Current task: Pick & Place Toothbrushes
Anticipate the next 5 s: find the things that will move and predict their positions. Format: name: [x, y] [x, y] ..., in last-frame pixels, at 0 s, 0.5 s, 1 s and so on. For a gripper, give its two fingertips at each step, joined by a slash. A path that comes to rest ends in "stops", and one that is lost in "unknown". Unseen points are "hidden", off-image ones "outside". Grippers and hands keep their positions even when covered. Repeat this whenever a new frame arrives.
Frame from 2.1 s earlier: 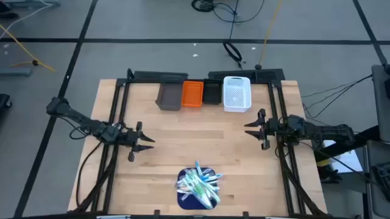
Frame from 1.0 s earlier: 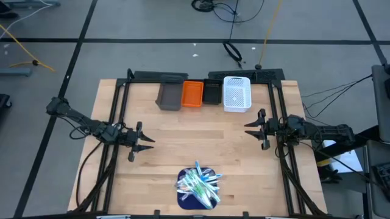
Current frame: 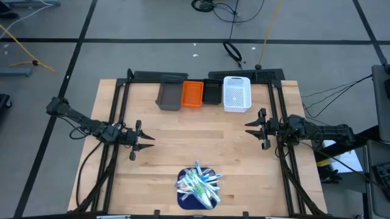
robot's left gripper: [155, 141]/[154, 146] [155, 140]/[154, 146] [154, 136]/[154, 141] [154, 133]/[154, 139] stops
robot's right gripper: [244, 132]/[244, 127] [246, 130]/[245, 126] [238, 147]/[236, 143] [222, 163]/[221, 159] [210, 177]/[209, 173] [203, 186]/[202, 182] [203, 185]/[202, 181] [202, 180]/[202, 176] [203, 182]/[202, 178] stops

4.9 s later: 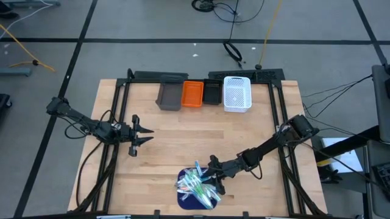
green wrapped toothbrush: [207, 186] [206, 185] [204, 184] [200, 173] [194, 156] [193, 145] [191, 137] [191, 134] [191, 132] [191, 131] [190, 128]
robot's left gripper: [154, 133]/[154, 138] [154, 133]/[154, 138] [154, 133]/[154, 138] [153, 132]/[152, 137] [157, 133]/[156, 138] [175, 132]/[175, 138] [191, 136]/[191, 142] [198, 133]/[198, 138] [198, 135]/[198, 135] stops
robot's right gripper: [201, 183]/[201, 179] [201, 184]/[201, 181] [200, 180]/[200, 180] [197, 166]/[197, 166] [191, 150]/[191, 150] [190, 140]/[190, 140] [191, 131]/[191, 131] [191, 129]/[191, 129] [191, 129]/[191, 129] [192, 129]/[192, 128] [198, 142]/[199, 134]

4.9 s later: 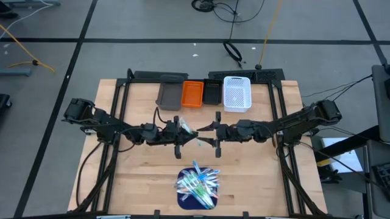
green wrapped toothbrush: [191, 131] [189, 119] [177, 100] [166, 85] [166, 85] [170, 88] [174, 90] stops
robot's left gripper: [198, 134]/[198, 135] [196, 119]/[196, 120] [179, 96]/[180, 96] [170, 84]/[171, 84] [169, 82]/[170, 83] [174, 88]/[174, 89] [173, 89]/[176, 90] [170, 87]/[176, 89] [179, 94]/[182, 97] [185, 108]/[188, 112] [186, 110]/[188, 114]
robot's right gripper: [197, 138]/[197, 131] [201, 150]/[201, 142] [204, 158]/[203, 150] [204, 158]/[203, 150] [204, 158]/[203, 150] [204, 158]/[203, 150] [204, 158]/[203, 150] [204, 158]/[203, 150] [204, 163]/[203, 157] [201, 174]/[200, 168] [198, 180]/[197, 174]

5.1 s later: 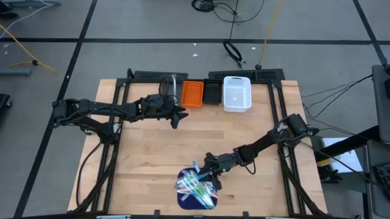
green wrapped toothbrush: [197, 183] [197, 183] [197, 183] [198, 184] [198, 183] [198, 174] [197, 156] [197, 139] [197, 133] stops
robot's left gripper: [186, 110]/[188, 114] [186, 110]/[188, 114] [186, 109]/[188, 114] [186, 109]/[188, 114] [186, 109]/[188, 114] [186, 109]/[188, 114] [187, 110]/[189, 115] [190, 116]/[191, 122] [193, 127]/[193, 135] [195, 131]/[194, 139] [200, 134]/[199, 142]
robot's right gripper: [198, 180]/[198, 175] [198, 182]/[197, 177] [198, 181]/[197, 176] [195, 181]/[195, 179] [195, 179]/[195, 179] [194, 170]/[194, 170] [194, 146]/[194, 146] [196, 131]/[196, 131] [197, 127]/[197, 127] stops

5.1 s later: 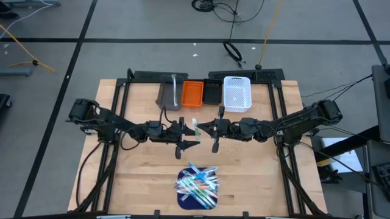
green wrapped toothbrush: [197, 130] [197, 130] [197, 129] [197, 128] [194, 122] [181, 100] [171, 84] [169, 81] [170, 83] [169, 90] [169, 93]
robot's left gripper: [201, 135]/[200, 142] [201, 136]/[201, 139] [201, 137]/[201, 138] [201, 136]/[201, 137] [199, 129]/[200, 130] [184, 106]/[184, 107] [173, 92]/[174, 92] [169, 88]/[170, 89] [170, 90]/[172, 91] [172, 92]/[174, 93] [183, 104]/[185, 106]
robot's right gripper: [197, 125]/[197, 125] [197, 125]/[197, 125] [197, 125]/[197, 125] [196, 129]/[197, 123] [201, 132]/[202, 124] [202, 140]/[203, 132] [203, 146]/[203, 138] [203, 146]/[203, 138] [204, 146]/[204, 138] [204, 146]/[204, 138] [205, 150]/[205, 142]

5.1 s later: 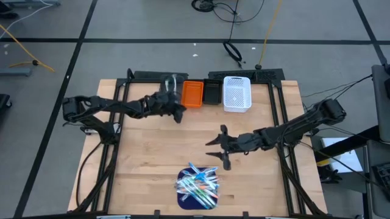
blue and white wrapped toothbrush: [199, 174] [199, 174] [199, 174] [199, 174] [199, 174] [198, 173] [198, 170] [197, 162] [196, 154] [195, 149] [194, 146]
robot's left gripper: [185, 107]/[187, 109] [190, 123]/[191, 126] [193, 129]/[193, 132] [193, 129]/[194, 132] [193, 129]/[194, 132] [193, 129]/[194, 132] [193, 130]/[194, 132] [195, 139]/[195, 142] [195, 142]/[194, 148] [194, 146]/[193, 153] [192, 150]/[192, 153]
robot's right gripper: [206, 154]/[206, 146] [210, 169]/[208, 161] [217, 169]/[215, 162] [217, 169]/[216, 163] [214, 173]/[214, 168] [214, 170]/[214, 170] [214, 165]/[214, 165] [213, 155]/[213, 155] [212, 150]/[212, 150] [209, 143]/[209, 143] [207, 141]/[207, 141]

